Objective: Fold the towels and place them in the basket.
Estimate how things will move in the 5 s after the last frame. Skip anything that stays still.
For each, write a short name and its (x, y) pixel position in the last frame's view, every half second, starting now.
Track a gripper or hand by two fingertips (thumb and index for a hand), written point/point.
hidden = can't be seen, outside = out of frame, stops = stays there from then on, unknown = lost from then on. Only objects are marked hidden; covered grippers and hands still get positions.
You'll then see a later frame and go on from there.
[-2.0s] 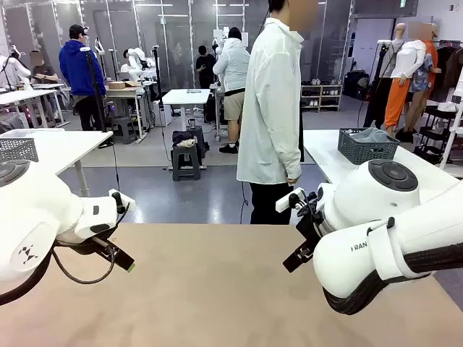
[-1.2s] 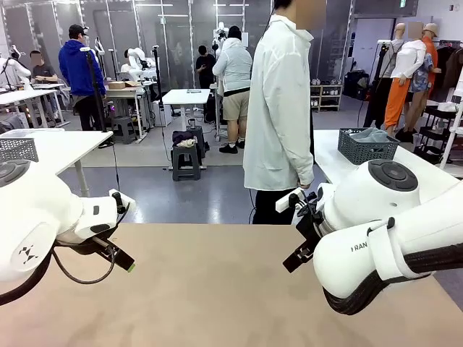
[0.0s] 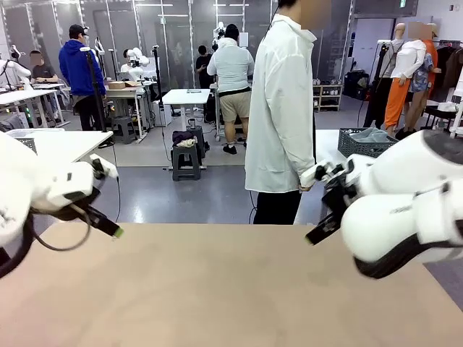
dark gray plastic basket: (368, 147) (368, 147) (368, 147) (368, 147) (368, 147) (368, 147) (367, 146) (366, 146) (361, 141) (349, 120) (361, 100)
gray towels: (370, 137) (370, 137) (370, 137) (370, 137) (370, 137) (370, 137) (370, 137) (370, 136) (366, 131) (350, 112) (350, 101)
hand on the left: (311, 188)/(305, 192) (310, 187)/(304, 192) (310, 187)/(304, 190) (314, 178)/(309, 183) (323, 159)/(320, 163) (366, 135)/(363, 139) (373, 133)/(369, 139) (372, 138)/(366, 145) (367, 138)/(361, 147) (357, 121)/(353, 129) (366, 100)/(364, 107)
robot's left gripper: (121, 233)/(100, 218) (69, 181)/(55, 165) (28, 162)/(24, 145) (23, 163)/(20, 145) (23, 162)/(19, 144) outside outside outside outside outside outside
robot's right gripper: (332, 221)/(309, 239) (397, 182)/(378, 202) (444, 156)/(432, 180) (447, 154)/(434, 178) (447, 153)/(434, 177) outside outside outside outside outside outside

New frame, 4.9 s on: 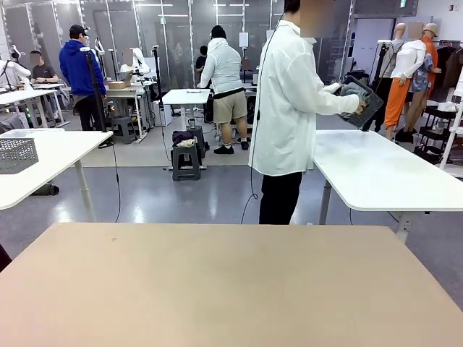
dark gray plastic basket: (360, 102) (366, 91) (370, 85) (354, 116) (350, 141) (391, 157) (430, 174) stops
green towel with white loop: hidden (350, 106) (333, 134) hidden hidden (333, 134) (333, 134) (333, 134) (333, 134) (332, 132) (328, 127)
gray towels: (352, 97) (346, 119) (354, 132) stops
hand on the left: (365, 104)/(361, 112) (371, 82)/(376, 89) (370, 72)/(380, 77) (348, 117)/(348, 124) (335, 146)/(332, 156) (330, 157)/(337, 168) (272, 207)/(271, 214) (286, 205)/(282, 211) (299, 203)/(294, 209) (312, 185)/(306, 191) (325, 143)/(320, 151)
hand on the right: (340, 87)/(345, 85) (345, 78)/(349, 75) (348, 74)/(352, 71) (343, 104)/(346, 101) (337, 130)/(342, 126) (367, 142)/(376, 138) (405, 154)/(414, 150) outside outside outside (329, 100)/(333, 98)

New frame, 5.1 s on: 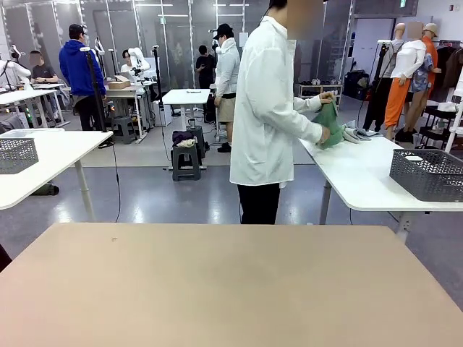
green towel with white loop: (327, 126) (277, 157) (226, 187) (182, 187) (194, 176) (196, 256) (200, 297) (208, 287) stops
hand on the left: (327, 134)/(323, 142) (268, 146)/(265, 153) (209, 157)/(208, 164) (193, 154)/(192, 160) (153, 130)/(157, 140) (157, 208)/(157, 216) (161, 249)/(160, 256) (166, 231)/(164, 240) (170, 206)/(166, 214) (166, 203)/(163, 208) (250, 201)/(249, 212)
hand on the right: (329, 100)/(333, 98) (294, 130)/(296, 132) (259, 159)/(258, 167) (216, 163)/(211, 175) (226, 171)/(221, 183) (243, 228)/(240, 238) (253, 256)/(252, 264) (257, 237)/(258, 245) (267, 203)/(275, 210) (284, 179)/(285, 186) (276, 161)/(276, 166)
robot's left gripper: outside outside outside outside outside outside outside outside outside outside (6, 119)/(35, 96)
robot's right gripper: outside outside outside outside outside outside outside outside outside outside (403, 108)/(420, 137)

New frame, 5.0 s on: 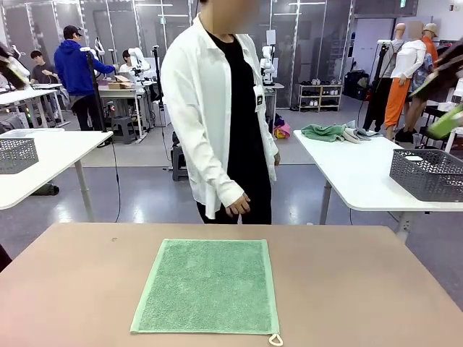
green towel: (323, 132) (323, 132) hidden hidden hidden (329, 142) (356, 122) (362, 145) (349, 159) (342, 158) (344, 157)
hand on the left: (250, 201)/(249, 212) (273, 189)/(266, 195) (289, 162)/(286, 168) (306, 134)/(305, 140) (324, 114)/(324, 120) (346, 123)/(344, 128) (376, 101)/(374, 107) (360, 135)/(356, 142) (335, 158)/(331, 165) (342, 153)/(338, 161) (367, 152)/(364, 159)
hand on the right: (276, 161)/(276, 166) outside outside outside (313, 108)/(317, 110) outside (352, 84)/(357, 80) (342, 121)/(347, 122) outside outside (345, 133)/(349, 134)
robot's left gripper: (6, 119)/(35, 96) (66, 216)/(90, 189) (67, 239)/(87, 211) (74, 242)/(93, 213) (103, 287)/(115, 255) (121, 310)/(131, 277) (128, 326)/(139, 293) (130, 340)/(143, 305) (131, 340)/(143, 305) (131, 344)/(144, 308) (133, 343)/(144, 314)
robot's right gripper: (403, 108)/(420, 137) (325, 192)/(327, 224) (319, 218)/(320, 250) (317, 219)/(319, 252) (298, 254)/(298, 290) (283, 292)/(283, 332) (275, 309)/outside (273, 309)/outside (274, 309)/outside (275, 313)/outside (274, 319)/outside

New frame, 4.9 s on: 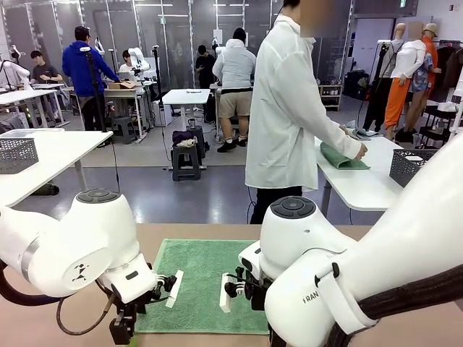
green towel: (344, 157) (344, 157) (344, 157) (342, 150) (340, 143) (340, 145) (341, 151) (340, 153) (340, 153) (340, 154) (337, 156)
hand on the left: (365, 150)/(362, 158) (372, 157)/(369, 164) (371, 162)/(370, 168) (352, 160)/(349, 167) (332, 157)/(328, 165) (332, 159)/(328, 166) (335, 163)/(331, 170) (338, 163)/(333, 171) (345, 157)/(340, 165) (353, 155)/(351, 161) (346, 155)/(342, 161)
hand on the right: (345, 133)/(349, 134) outside outside outside (335, 122)/(340, 122) (341, 133)/(349, 130) (343, 146)/(354, 146) (342, 154)/(355, 155) (336, 142)/(342, 140) outside outside
robot's left gripper: (133, 344)/(144, 313) (135, 340)/(143, 316) (136, 337)/(143, 317) (136, 336)/(143, 317) (138, 335)/(144, 315) (140, 329)/(144, 318) (139, 331)/(142, 321) (138, 330)/(141, 321) (139, 326)/(140, 324) (138, 324)/(139, 322) (134, 303)/(134, 301)
robot's right gripper: (274, 317)/outside (274, 319)/(275, 346) (275, 321)/(276, 344) (275, 322)/(276, 345) (276, 320)/(277, 343) (276, 325)/(277, 342) (276, 327)/(277, 342) (277, 329)/(277, 341) (276, 334)/(277, 336) (275, 331)/(275, 335) (274, 308)/(274, 313)

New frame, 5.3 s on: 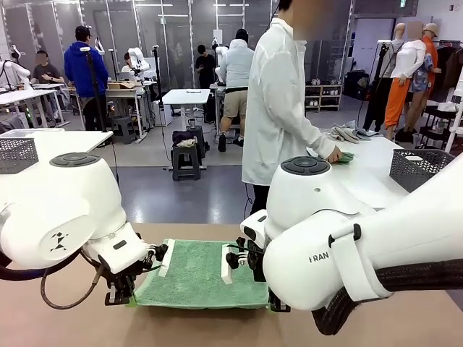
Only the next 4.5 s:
green towel with white loop: (208, 276) (208, 276) (208, 274) (209, 268) (210, 264) (211, 260) stops
green towel: (336, 157) (353, 171) (375, 183) (377, 187) stops
hand on the left: (341, 155)/(336, 161) (360, 168)/(354, 175) (381, 183)/(375, 189) (376, 188)/(374, 195) (339, 191)/(336, 198) (312, 192)/(305, 199) (319, 196)/(311, 202) (318, 205)/(310, 210) (314, 191)/(306, 196) (306, 176)/(298, 181)
robot's left gripper: (133, 303)/(133, 302) (133, 304)/(133, 303) (137, 284)/(137, 283) (153, 250)/(153, 249) (165, 234)/(165, 233) (168, 230)/(169, 229) (173, 229)/(173, 229) (172, 229)/(172, 228) (170, 228)/(171, 222) (156, 223)/(160, 217)
robot's right gripper: (274, 307)/(274, 312) (274, 308)/(275, 313) (271, 282)/(271, 286) (265, 249)/(266, 251) (260, 242)/(260, 244) (263, 238)/(263, 240) (267, 237)/(267, 238) (267, 236)/(266, 238) (267, 230)/(265, 237) (266, 223)/(265, 231)

